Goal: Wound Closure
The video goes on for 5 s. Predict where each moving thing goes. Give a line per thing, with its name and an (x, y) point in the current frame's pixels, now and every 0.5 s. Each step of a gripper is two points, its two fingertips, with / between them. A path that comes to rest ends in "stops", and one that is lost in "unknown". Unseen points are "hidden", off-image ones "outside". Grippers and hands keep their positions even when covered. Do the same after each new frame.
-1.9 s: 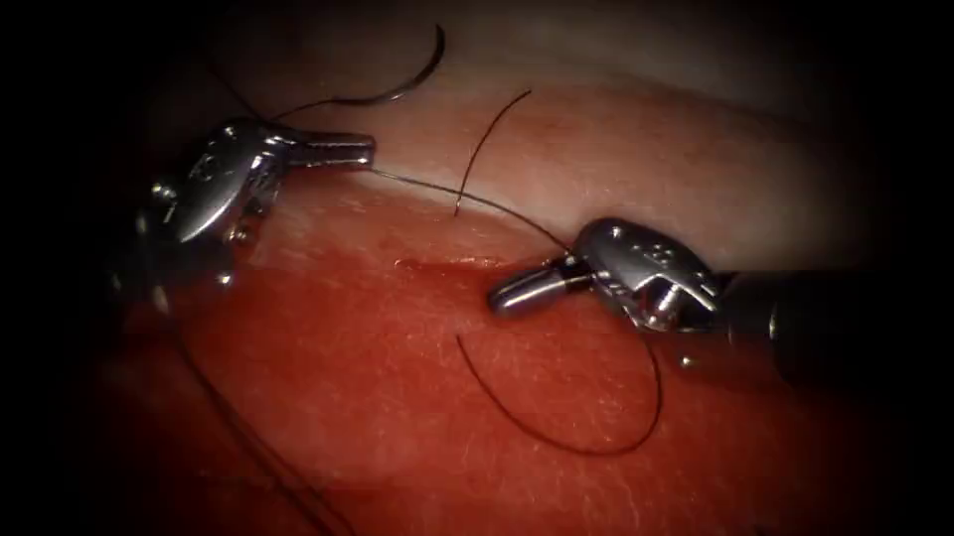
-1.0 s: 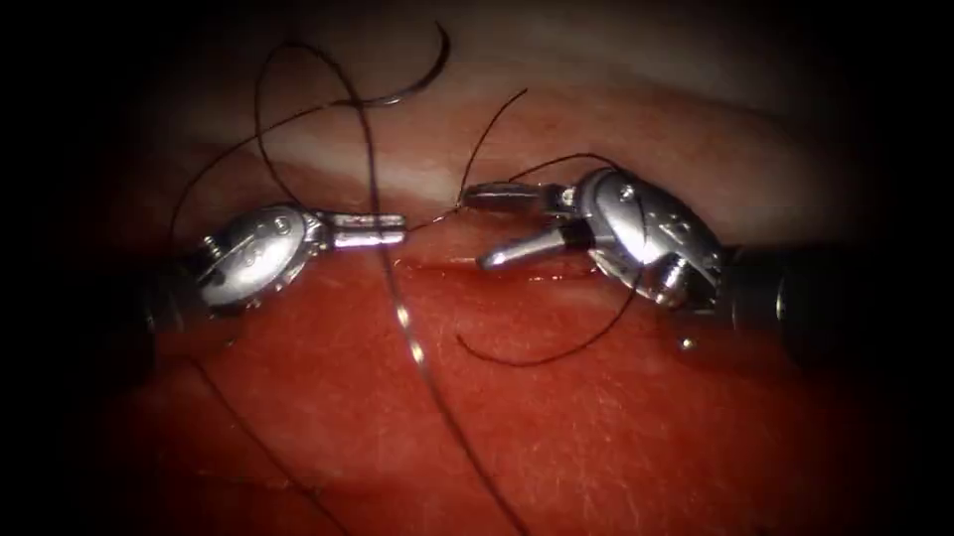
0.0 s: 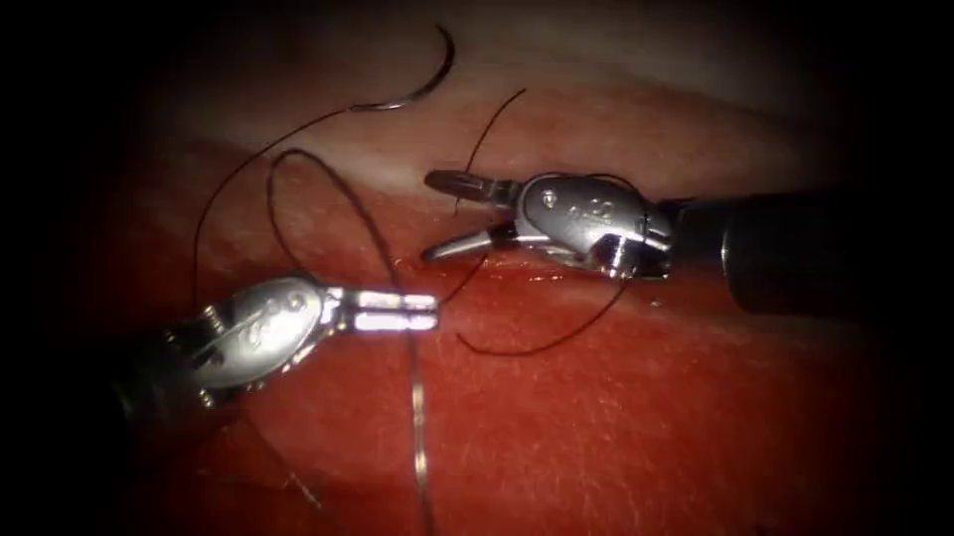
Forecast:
black suture thread: (391, 283) (388, 258) (396, 253) (402, 254) (399, 257) (397, 259) (393, 265) (388, 275) (398, 265) (409, 254) (418, 246)
left gripper: (437, 304)/(437, 322) (454, 223)/(452, 241) (470, 158)/(467, 175) (476, 135)/(473, 151) (465, 171)/(462, 186) (454, 206)/(451, 220) (450, 246)/(447, 259) (456, 290)/(453, 305) (460, 256)/(457, 270) (464, 222)/(461, 235) (467, 193)/(464, 205)
right gripper: (426, 179)/(423, 256) (431, 210)/(425, 285) (429, 234)/(429, 310) (428, 242)/(433, 320) (433, 228)/(436, 308) (438, 214)/(439, 296) (445, 199)/(444, 279) (456, 185)/(450, 256) (462, 175)/(452, 232) (468, 165)/(453, 207) (472, 156)/(454, 185)

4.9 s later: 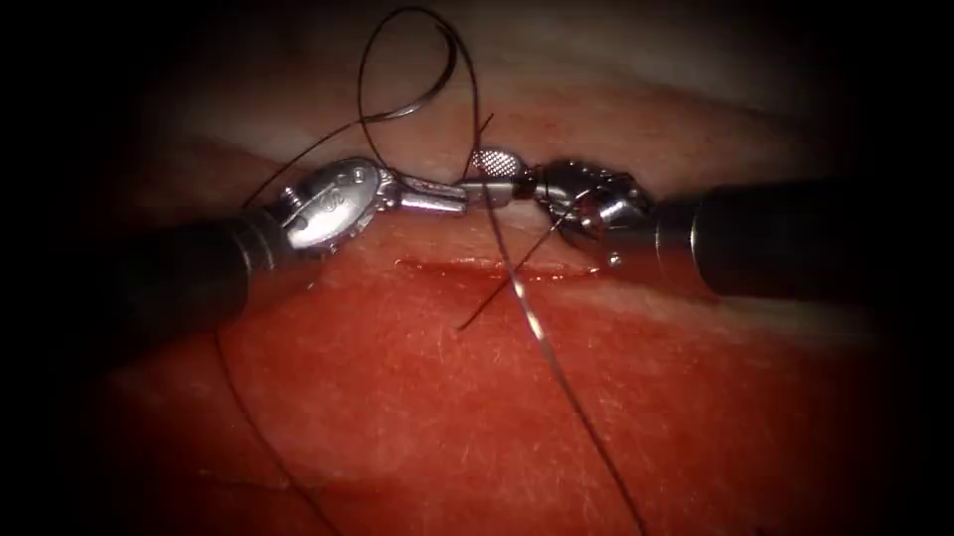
black suture thread: (417, 246) (419, 246) (419, 246) (434, 247) (475, 251) (492, 242) (494, 232) (492, 231) (494, 234) (498, 240) (505, 245)
right gripper: (473, 158)/(455, 188) (472, 147)/(451, 175) (459, 141)/(446, 160) (441, 155)/(442, 164) (446, 188)/(444, 198) (442, 231)/(439, 242) (452, 271)/(448, 281) (458, 309)/(454, 322) (451, 362)/(448, 375) (450, 420)/(446, 433) (450, 422)/(446, 436)

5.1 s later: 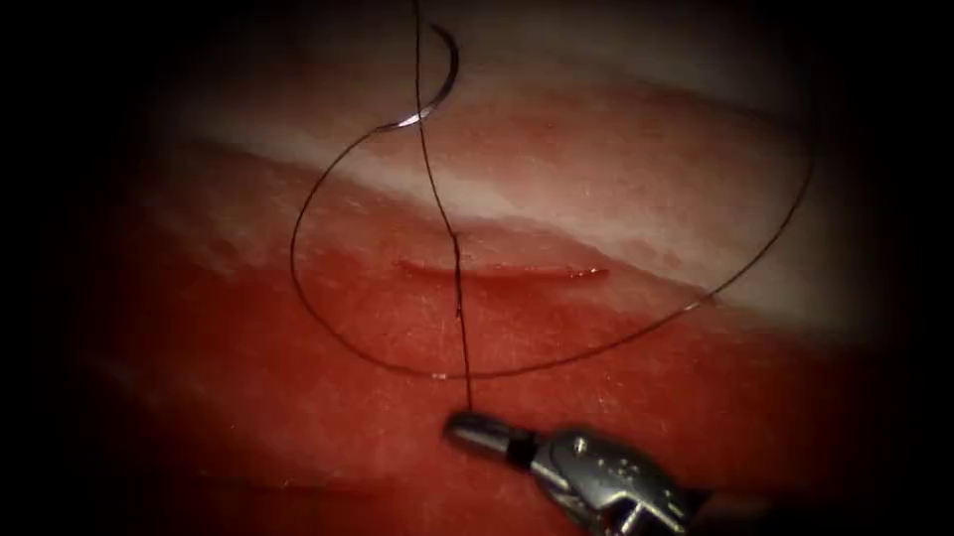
black suture thread: (507, 246) (507, 248) (507, 250) (504, 250) (500, 253) (505, 258) (498, 270) (488, 284) (477, 298) (479, 304) (478, 309)
right gripper: (450, 420)/(446, 433) (446, 436)/(441, 449) (441, 447)/(437, 460) (374, 440)/(368, 454) (313, 446)/(307, 461) (343, 440)/(326, 490) (393, 372)/(376, 438) (442, 290)/(428, 364) (492, 208)/(480, 290) (518, 393)/(532, 483) (614, 376)/(625, 453)

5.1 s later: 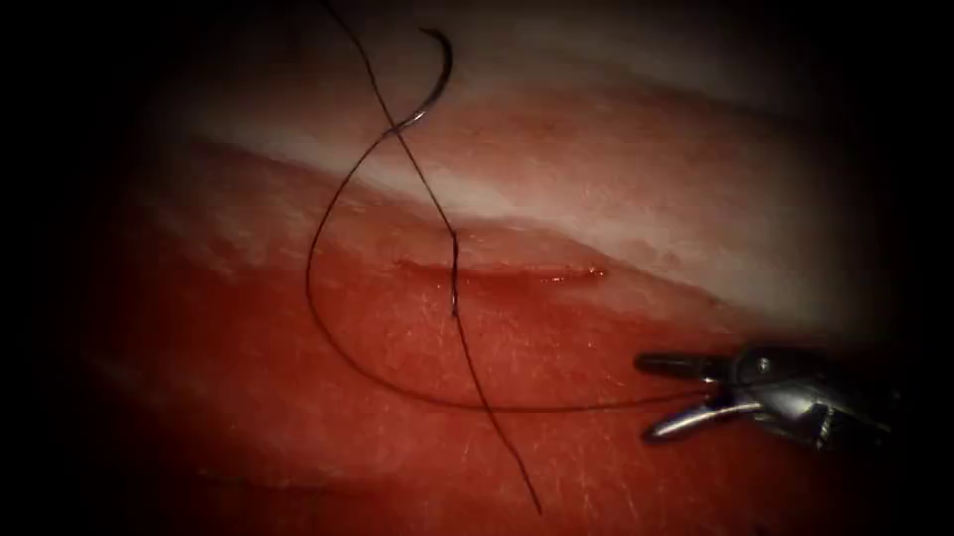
black suture thread: (477, 310) (489, 294) (492, 298) (477, 320) (470, 320) (466, 295) (463, 284) (464, 281) (465, 282) (465, 285) (465, 290)
left gripper: outside (373, 58)/(367, 73) (385, 98)/(379, 113) (426, 243)/(420, 259) (432, 310)/(426, 326) (431, 289)/(425, 304) (433, 278)/(427, 292) (443, 269)/(438, 282) (446, 272)/(441, 284) (445, 280)/(440, 293) (443, 289)/(439, 302)
right gripper: (637, 362)/(645, 436) (514, 251)/(519, 327) (394, 186)/(394, 262) (379, 153)/(379, 217) (392, 158)/(392, 205) (427, 200)/(450, 248) (437, 213)/(464, 268) (443, 262)/(480, 314) (455, 346)/(493, 379) (456, 397)/(492, 420) (450, 420)/(488, 440)

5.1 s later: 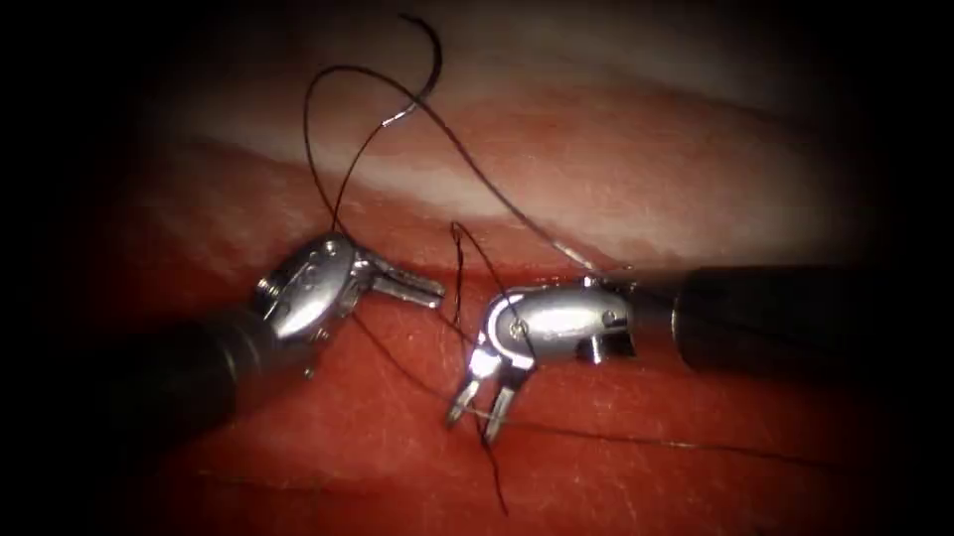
black suture thread: (465, 290) (459, 290) (462, 307) (462, 329) (445, 362) (425, 371) (428, 363) (430, 356) (432, 349) stops
curved suture needle: (429, 79) (429, 79) (438, 85) (445, 93) (449, 104) stops
left gripper: (443, 290)/(438, 304) (435, 293)/(429, 307) (424, 332)/(419, 346) (413, 379)/(407, 395) (395, 446)/(387, 463) (373, 484)/(365, 500) outside outside outside outside outside
right gripper: (449, 424)/(487, 444) (459, 421)/(470, 429) (465, 336)/(474, 344) (472, 262)/(479, 272) (480, 234)/(485, 244) (481, 207)/(486, 216) (481, 191)/(485, 200) (481, 176)/(484, 185) (478, 162)/(479, 171) (458, 152)/(459, 161) (461, 159)/(463, 168)

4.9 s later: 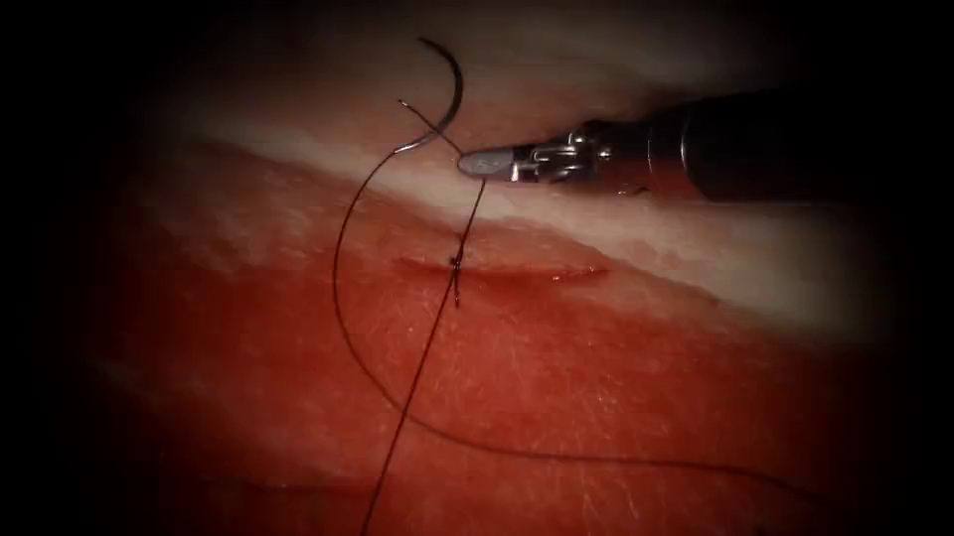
black suture thread: (432, 345) (432, 345) (429, 344) (425, 342) (458, 313) (474, 284) (470, 273) (463, 273) stops
left gripper: outside outside outside (359, 301)/(355, 320) (399, 228)/(394, 245) (414, 164)/(409, 179) (416, 154)/(414, 168) (419, 192)/(418, 207) (426, 240)/(425, 256) stops
right gripper: (459, 161)/(461, 170) (470, 152)/(472, 160) (505, 161)/(509, 193) (546, 174)/(553, 237) (491, 196)/(495, 263) (451, 210)/(453, 282) (437, 201)/(436, 276) (427, 179)/(421, 235) (416, 156)/(405, 180) (423, 153)/(391, 186) (408, 150)/(376, 185)

